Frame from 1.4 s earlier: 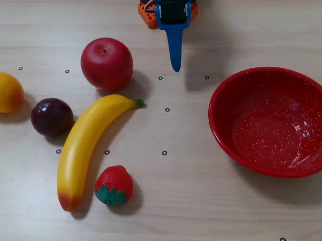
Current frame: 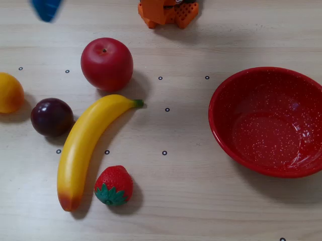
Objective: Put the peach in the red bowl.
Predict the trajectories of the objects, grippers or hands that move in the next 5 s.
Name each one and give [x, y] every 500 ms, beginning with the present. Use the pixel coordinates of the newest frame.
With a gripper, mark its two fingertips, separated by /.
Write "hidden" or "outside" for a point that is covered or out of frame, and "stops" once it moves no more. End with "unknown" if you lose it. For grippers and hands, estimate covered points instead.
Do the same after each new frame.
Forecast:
yellow-orange peach: [4, 93] [4, 93] [4, 93] [5, 91] [10, 82] [10, 83] [24, 78] [99, 50] [166, 35] [199, 72] [231, 108]
blue robot gripper: [44, 16]/[49, 21] [28, 33]/[37, 35] [13, 49]/[24, 49] [0, 68]/[16, 62] [0, 88]/[23, 71] [0, 92]/[22, 74] [16, 86]/[36, 71] [94, 64]/[105, 53] [165, 54]/[167, 45] [205, 93]/[200, 77] [245, 131]/[232, 109]

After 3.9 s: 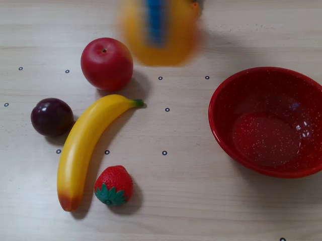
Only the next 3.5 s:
yellow-orange peach: [160, 28] [192, 65] [224, 101] [251, 131] [253, 135] [256, 138] stops
blue robot gripper: [156, 46]/[160, 38] [197, 85]/[193, 70] [237, 124]/[226, 102] [260, 148]/[244, 123] [213, 114]/[204, 99] [165, 80]/[164, 75] [159, 73]/[159, 70] [163, 73]/[163, 70]

